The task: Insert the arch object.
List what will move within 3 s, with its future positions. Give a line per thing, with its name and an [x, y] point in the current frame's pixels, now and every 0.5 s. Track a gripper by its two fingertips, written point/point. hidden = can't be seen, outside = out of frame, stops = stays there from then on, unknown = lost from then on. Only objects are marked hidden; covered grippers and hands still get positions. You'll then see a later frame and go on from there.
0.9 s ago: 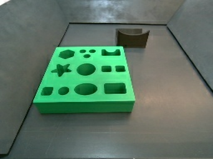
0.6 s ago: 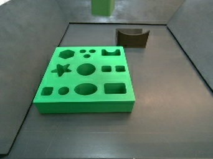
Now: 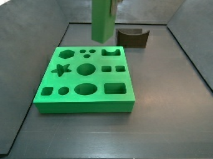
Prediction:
green arch block: [103, 19] [109, 32] [114, 34] [115, 33] [114, 34] [112, 36] [109, 38]
robot gripper: [113, 16]/[102, 13] [116, 32]/[108, 29] [120, 33]/[113, 29] [118, 33]/[115, 29] [115, 34]/[114, 30] [112, 36]/[112, 32] [109, 38]/[110, 33]

